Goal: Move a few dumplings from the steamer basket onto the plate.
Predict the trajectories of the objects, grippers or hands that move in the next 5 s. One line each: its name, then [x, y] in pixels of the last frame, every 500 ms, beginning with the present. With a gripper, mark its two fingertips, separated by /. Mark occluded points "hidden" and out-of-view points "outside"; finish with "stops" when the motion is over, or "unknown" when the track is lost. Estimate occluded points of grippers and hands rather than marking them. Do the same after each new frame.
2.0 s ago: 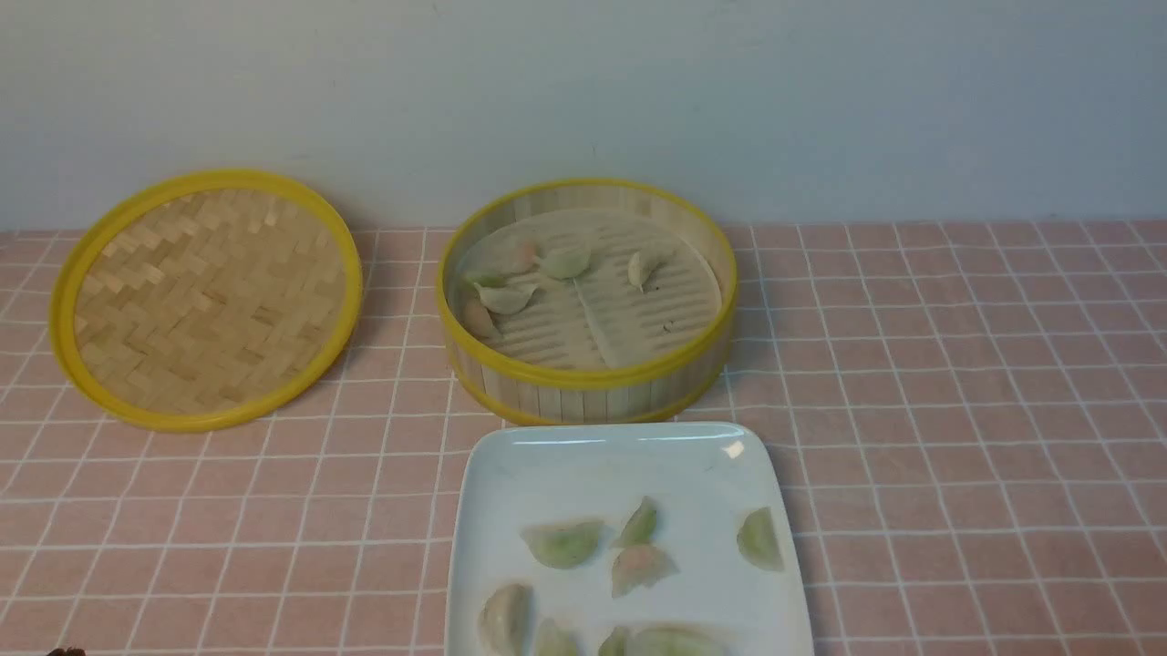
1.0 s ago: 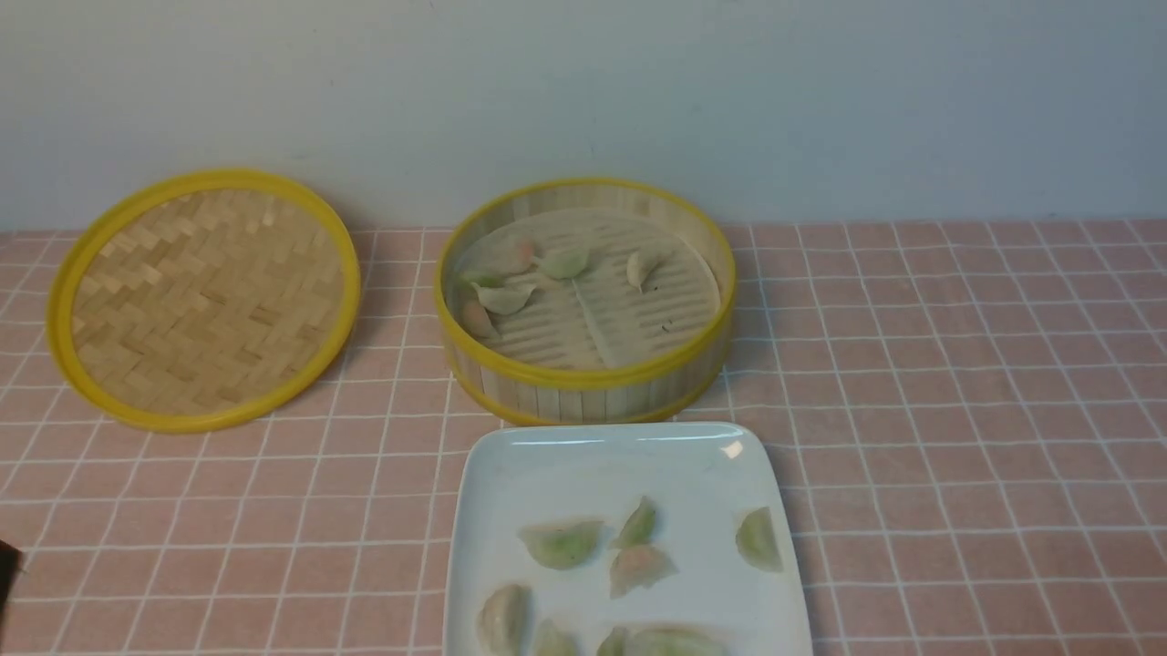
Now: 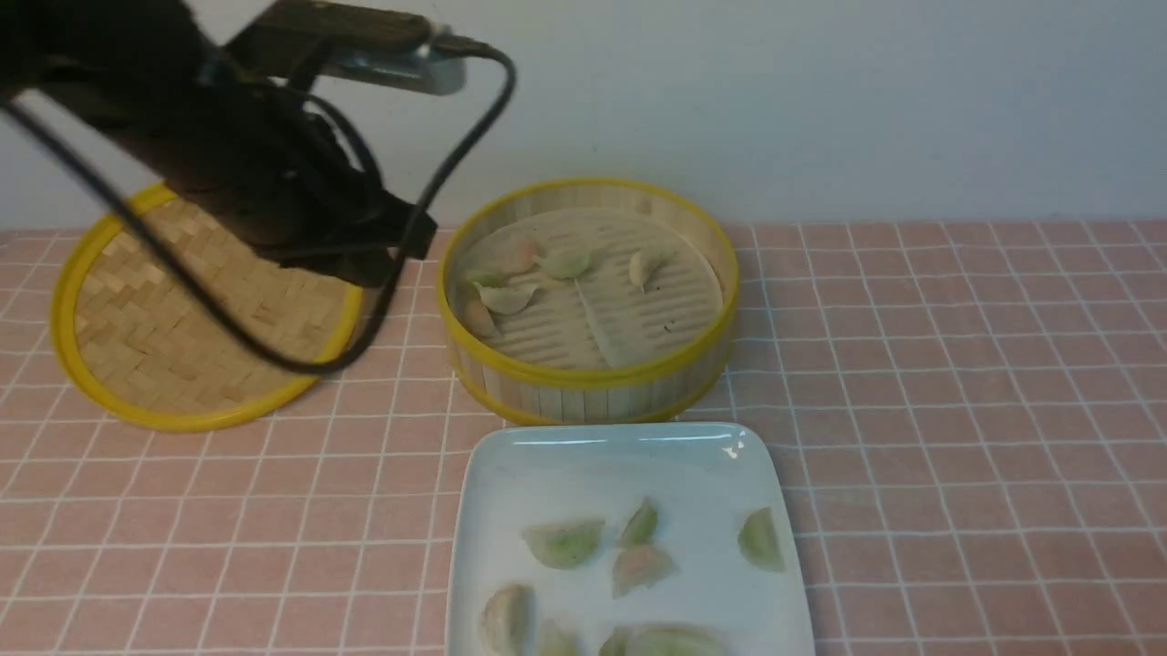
pink dumpling: [478, 319] [478, 319] [477, 319] [474, 319] [480, 286] hidden hidden [589, 496] stops
robot's left gripper: [373, 273]/[373, 273] [478, 250]/[480, 251] [465, 300]/[512, 325] [476, 314]/[489, 322] [486, 268]/[499, 274] [531, 313]/[546, 318] [583, 458]/[601, 468] [549, 268]/[568, 277] [497, 270]/[526, 288] [492, 283]/[529, 310] [512, 257]/[512, 257]

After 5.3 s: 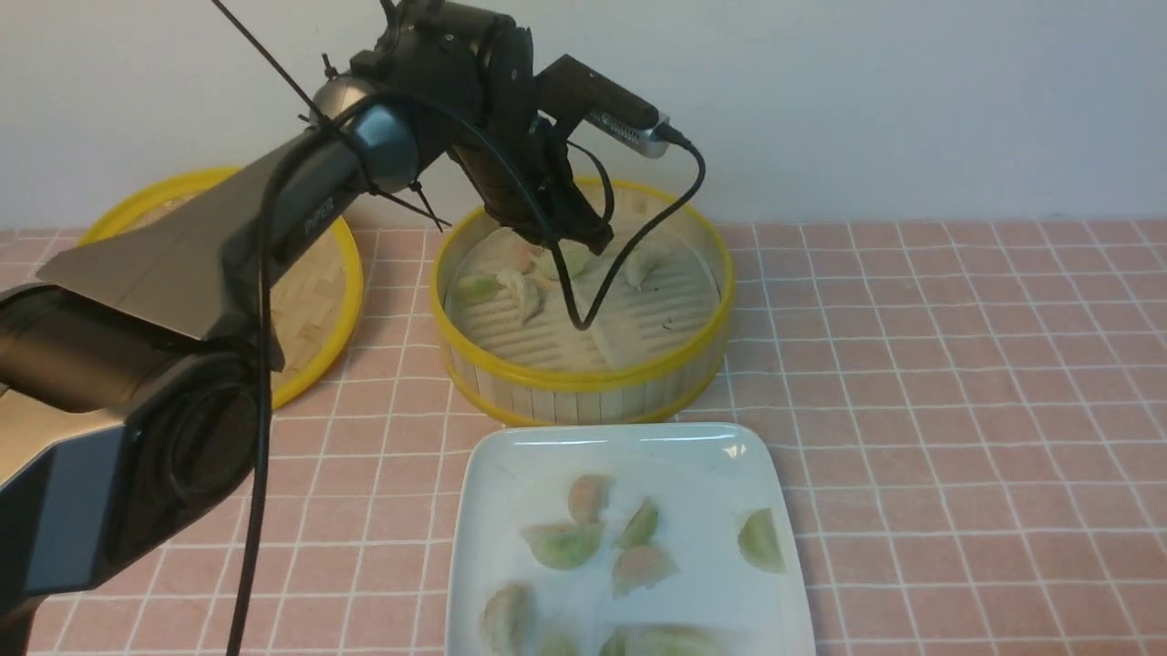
pale white dumpling: [522, 295] [522, 295] hidden [509, 459] [536, 487] [554, 505] stops
robot's left gripper: [550, 235]/[554, 238] [507, 269]/[553, 283] [510, 292]/[528, 297] [523, 298]/[545, 303] [519, 483]/[552, 496] [514, 391]/[525, 396] [380, 281]/[380, 281] [64, 396]/[64, 396] [76, 499]/[76, 499] outside outside

